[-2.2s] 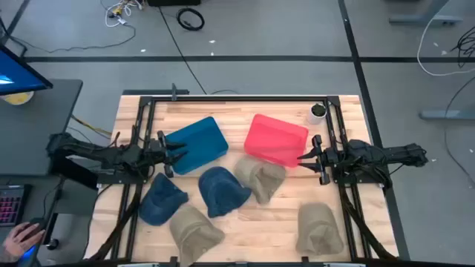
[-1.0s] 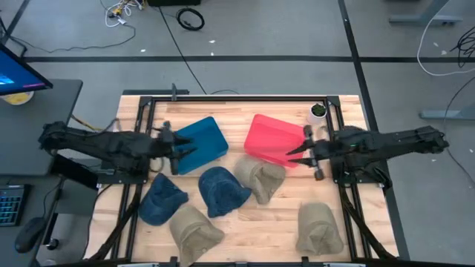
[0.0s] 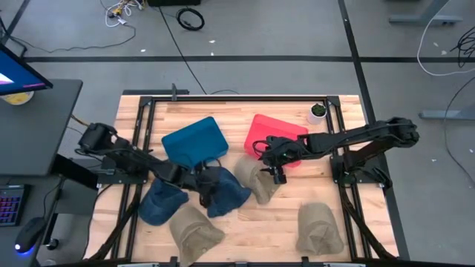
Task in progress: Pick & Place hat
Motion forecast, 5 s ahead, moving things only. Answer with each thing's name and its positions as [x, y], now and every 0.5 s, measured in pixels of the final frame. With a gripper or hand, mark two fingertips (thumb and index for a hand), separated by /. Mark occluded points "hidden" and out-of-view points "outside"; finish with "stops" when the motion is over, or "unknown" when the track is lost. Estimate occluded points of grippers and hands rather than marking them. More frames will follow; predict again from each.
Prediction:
blue denim cap: [223, 191] [224, 193] [215, 172] [200, 149] [187, 136] [194, 144] [196, 147] stops
robot's left gripper: [218, 182]/[220, 189] [219, 185]/[219, 186] [212, 170]/[212, 170] [196, 140]/[196, 140] [198, 139]/[198, 139] [200, 148]/[199, 149] [201, 137]/[199, 142] [199, 140]/[197, 151] [174, 178]/[174, 188] [167, 196]/[168, 206] [169, 202]/[169, 203]

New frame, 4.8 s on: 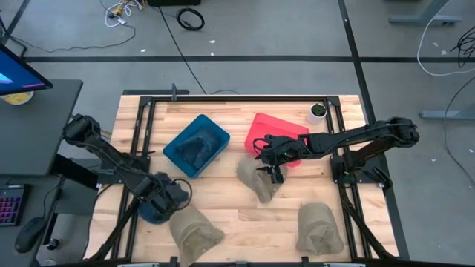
blue denim cap: [161, 199] [161, 191] [183, 154] [194, 141] [194, 144] stops
beige cap: [261, 177] [261, 177] [261, 177] [261, 177] [261, 177] [261, 177] [261, 177] [257, 176] [251, 178] [248, 181] [246, 183]
robot's left gripper: [168, 199]/[168, 204] [169, 195]/[169, 195] [189, 155]/[189, 155] [196, 150]/[196, 150] [193, 154]/[193, 155] [194, 151]/[195, 157] [203, 145]/[203, 156] stops
robot's right gripper: [257, 169]/[256, 160] [256, 169]/[255, 160] [256, 169]/[254, 159] [256, 169]/[254, 159] [256, 169]/[254, 159] [255, 169]/[254, 159] [260, 174]/[258, 164] [258, 174]/[256, 165] [254, 171]/[253, 171] [248, 175]/[248, 173] [248, 182]/[244, 170]

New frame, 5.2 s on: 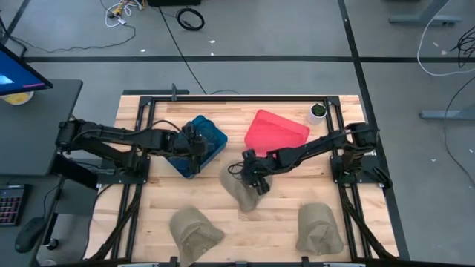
beige cap: [245, 184] [259, 164] [273, 143] [278, 133] [271, 137] [268, 139] stops
robot's left gripper: [204, 145]/[205, 155] [204, 145]/[205, 155] [204, 145]/[205, 155] [204, 144]/[205, 155] [204, 144]/[206, 155] [204, 145]/[206, 155] [209, 151]/[210, 161] [211, 157]/[212, 168] [213, 169]/[214, 180] [212, 190]/[212, 200] [213, 188]/[213, 198]
robot's right gripper: [247, 181]/[243, 171] [247, 170]/[246, 169] [269, 126]/[269, 126] [281, 124]/[281, 124] [272, 130]/[272, 129] [265, 131]/[264, 123] [265, 157]/[265, 145] [282, 212]/[278, 201] [316, 239]/[316, 229] [321, 232]/[319, 221] [314, 225]/[314, 224]

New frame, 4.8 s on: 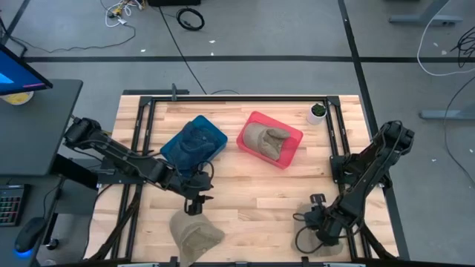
beige cap: [318, 231] [307, 217] [286, 154] [279, 149] [272, 144] stops
beige cap: [195, 234] [195, 234] [195, 234] [195, 234] [195, 234] [195, 235] [196, 235] [196, 235] [206, 224] [221, 206] [230, 195]
robot's left gripper: [213, 188]/[213, 198] [213, 187]/[212, 198] [214, 187]/[212, 198] [214, 187]/[212, 198] [214, 187]/[212, 198] [214, 188]/[213, 198] [205, 209]/[206, 218] [194, 221]/[196, 230] [196, 217]/[197, 222] [216, 201]/[216, 201] [231, 176]/[231, 176]
robot's right gripper: [315, 229]/[313, 220] [307, 212]/[307, 212] [287, 154]/[287, 154] [274, 133]/[274, 133] [274, 142]/[273, 142] [271, 141]/[268, 137] [271, 144]/[269, 137] [270, 148]/[269, 140] [257, 157]/[257, 147] [242, 184]/[240, 174] [234, 185]/[233, 175]

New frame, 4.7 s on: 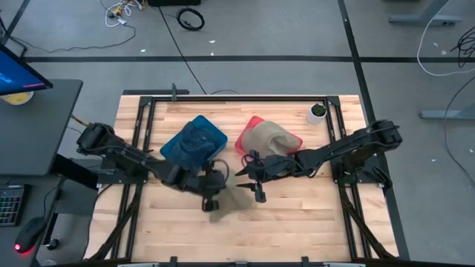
beige cap: [228, 199] [231, 192] [234, 186] [242, 175] [253, 158] [261, 149] [266, 143] stops
robot's left gripper: [225, 188]/[225, 188] [233, 175]/[233, 175] [234, 174]/[234, 174] [233, 168]/[234, 173] [234, 153]/[237, 163] [233, 150]/[236, 160] [231, 148]/[234, 158] [230, 144]/[234, 153] stops
robot's right gripper: [237, 186]/[236, 176] [234, 181]/[233, 171] [238, 168]/[238, 166] [240, 168]/[240, 167] [262, 136]/[262, 136] [280, 130]/[280, 129] [276, 138]/[276, 137] [276, 139]/[277, 134] [271, 137]/[273, 129] [272, 149]/[272, 149] [270, 149]/[270, 148]

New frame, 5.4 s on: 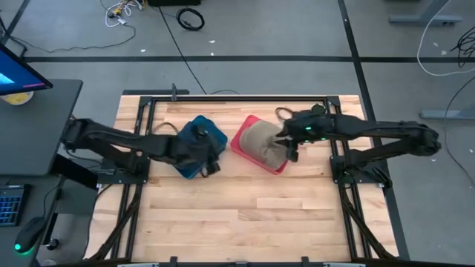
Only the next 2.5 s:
human hand: outside outside outside [14, 227]/[24, 227] [28, 222]/[38, 226] [28, 222]/[38, 226]
robot's left gripper: [222, 140]/[225, 149] [193, 134]/[196, 143] [188, 137]/[192, 145] [188, 141]/[190, 150] [189, 144]/[191, 153] [191, 149]/[192, 158]
robot's right gripper: [275, 143]/[276, 137] [287, 142]/[287, 135] [294, 151]/[293, 144] [297, 154]/[297, 148] stops

